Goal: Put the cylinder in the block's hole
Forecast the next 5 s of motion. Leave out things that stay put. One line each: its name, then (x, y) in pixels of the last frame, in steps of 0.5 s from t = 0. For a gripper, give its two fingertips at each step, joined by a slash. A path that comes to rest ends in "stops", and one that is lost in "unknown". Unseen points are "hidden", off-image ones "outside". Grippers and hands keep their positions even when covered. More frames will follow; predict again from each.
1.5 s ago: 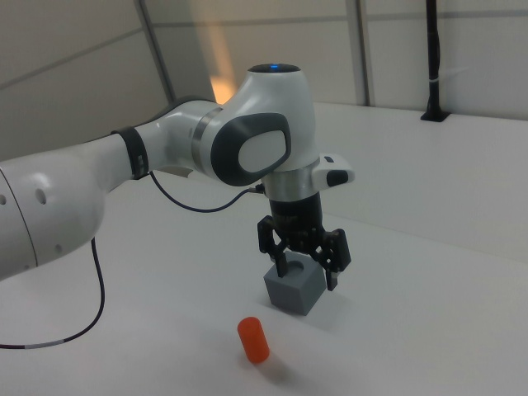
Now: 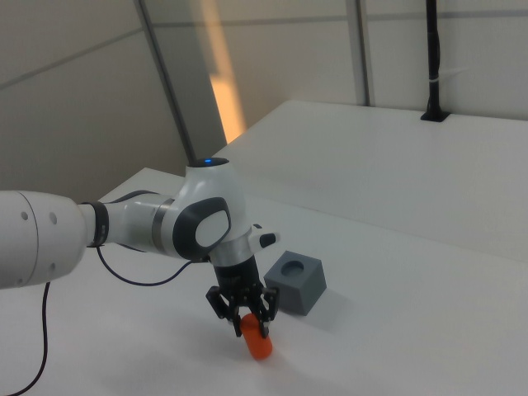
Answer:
orange cylinder: (256, 337) (271, 275) (282, 251) (289, 255) stops
gripper: (264, 336)/(242, 335) (276, 268)/(254, 264) (294, 253)/(274, 247) (296, 257)/(276, 251) (294, 265)/(274, 259) (306, 250)/(269, 240) (339, 261)/(300, 248) (319, 269)/(279, 255) (308, 268)/(269, 254) (300, 264)/(261, 252) (302, 265)/(263, 252)

